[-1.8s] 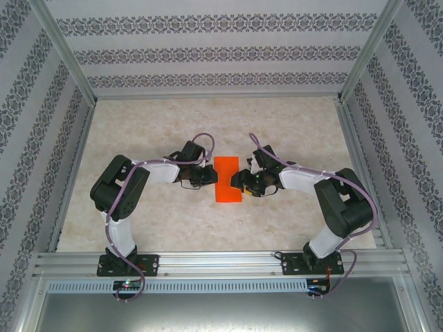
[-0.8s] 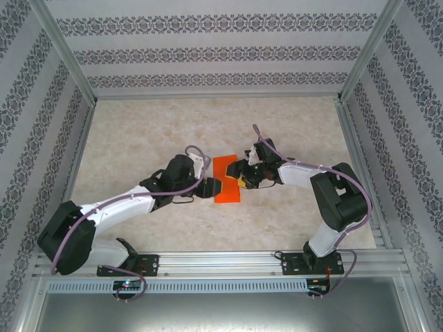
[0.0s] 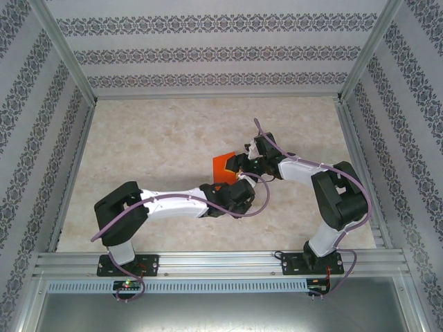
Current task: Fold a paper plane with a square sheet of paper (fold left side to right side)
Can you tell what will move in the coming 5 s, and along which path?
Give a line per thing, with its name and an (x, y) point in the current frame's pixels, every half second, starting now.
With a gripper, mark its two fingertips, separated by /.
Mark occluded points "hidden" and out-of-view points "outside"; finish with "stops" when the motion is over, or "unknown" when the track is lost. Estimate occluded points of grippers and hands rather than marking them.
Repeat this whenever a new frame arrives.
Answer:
robot's left gripper: (231, 192)/(244, 204) (230, 192)/(233, 195) (229, 193)/(229, 193) (221, 188)/(221, 188) (218, 186)/(219, 186) (216, 185)/(216, 185) stops
robot's right gripper: (225, 169)/(233, 176) (225, 170)/(233, 176) (229, 165)/(239, 172) (241, 179)/(243, 180) (237, 200)/(237, 200) (236, 200)/(236, 200) (236, 200)/(236, 200) (236, 200)/(236, 200) (236, 200)/(236, 200) (238, 191)/(238, 191) (227, 179)/(227, 179)

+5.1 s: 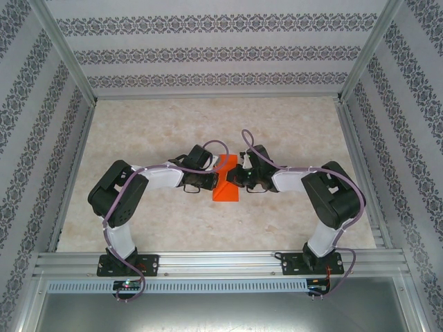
robot's left gripper: (215, 183)/(216, 183) (215, 183)/(216, 183) (215, 183)/(216, 183) (215, 183)/(216, 183) (215, 176)/(219, 177) (223, 192)/(227, 192) (222, 196)/(224, 196) (219, 199)/(222, 199) (215, 199)/(217, 199) stops

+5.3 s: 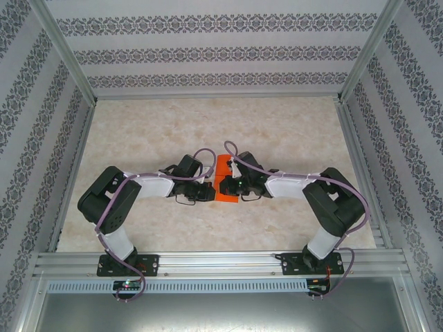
robot's left gripper: (214, 198)/(215, 198) (214, 198)/(215, 198) (214, 198)/(215, 198) (214, 197)/(214, 197) (214, 196)/(215, 196) (214, 196)/(215, 196) (214, 196)/(215, 196) (214, 195)/(215, 195) (223, 188)/(223, 188) (225, 191)/(225, 191) (222, 193)/(223, 193)
robot's right gripper: (221, 190)/(221, 190) (220, 190)/(220, 190) (220, 190)/(220, 190) (223, 189)/(223, 189) (232, 185)/(232, 185) (242, 179)/(242, 179) (245, 174)/(245, 174) (232, 183)/(232, 183) stops

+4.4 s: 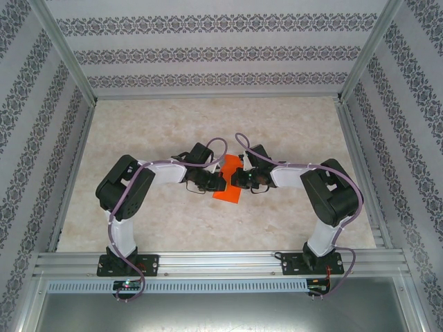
orange paper sheet: (230, 178) (231, 179) (231, 179) (233, 178) (233, 178) (233, 178) (233, 178) (233, 177) (231, 164) (229, 144) (226, 134)
robot's left gripper: (225, 190)/(226, 190) (224, 192)/(224, 192) (213, 195)/(214, 195) (205, 196)/(207, 196) (213, 180)/(221, 179) (221, 176)/(226, 175) (220, 175)/(221, 175) (219, 175)/(222, 174) (198, 168)/(212, 166) (202, 147)/(210, 145) (221, 146)/(224, 149)
robot's right gripper: (232, 183)/(232, 183) (232, 183)/(232, 183) (232, 183)/(232, 183) (234, 180)/(237, 181) (248, 172)/(264, 179) (247, 173)/(262, 181) (240, 177)/(252, 182) (231, 177)/(237, 180) (234, 169)/(234, 169) (240, 141)/(240, 141) (231, 143)/(231, 143)

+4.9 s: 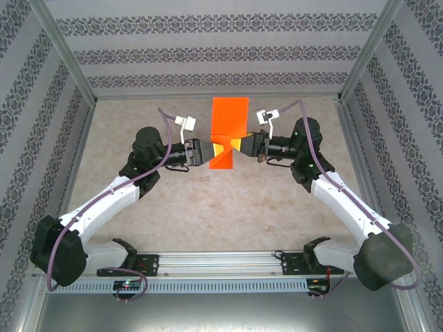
orange paper sheet: (228, 130) (223, 143) (218, 156) (213, 170) (211, 184) (221, 185) (226, 183) stops
robot's left gripper: (221, 147)/(224, 149) (222, 147)/(223, 148) (218, 161)/(218, 161) (201, 181)/(202, 181) (214, 191)/(214, 192) (227, 190)/(234, 191) (219, 181)/(233, 180) (205, 185)/(216, 181) (214, 187)/(221, 184) (218, 186)/(218, 186) (218, 186)/(218, 186)
robot's right gripper: (232, 142)/(232, 142) (232, 143)/(232, 142) (257, 145)/(272, 145) (286, 158)/(311, 164) (292, 159)/(317, 165) (287, 164)/(312, 169) (266, 167)/(283, 170) (231, 168)/(241, 169) (234, 170)/(247, 170) (226, 209)/(243, 194) (215, 217)/(228, 199)

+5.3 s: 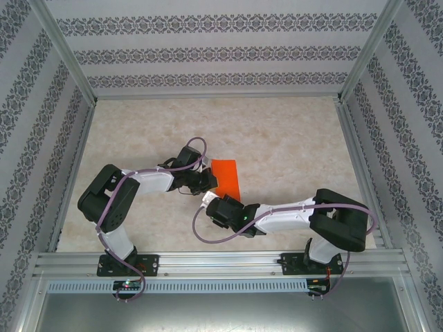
robot's left gripper: (217, 186)/(218, 186) (214, 189)/(219, 186) (207, 171)/(213, 169) (225, 167)/(227, 166) (225, 175)/(226, 175) (225, 175)/(226, 175) (225, 175)/(226, 175) (225, 175)/(226, 175) (225, 175)/(226, 175) (224, 174)/(228, 173) (216, 161)/(218, 160)
robot's right gripper: (217, 211)/(224, 201) (222, 198)/(222, 198) (220, 202)/(220, 202) (220, 204)/(220, 204) (228, 195)/(228, 195) (234, 191)/(234, 191) stops

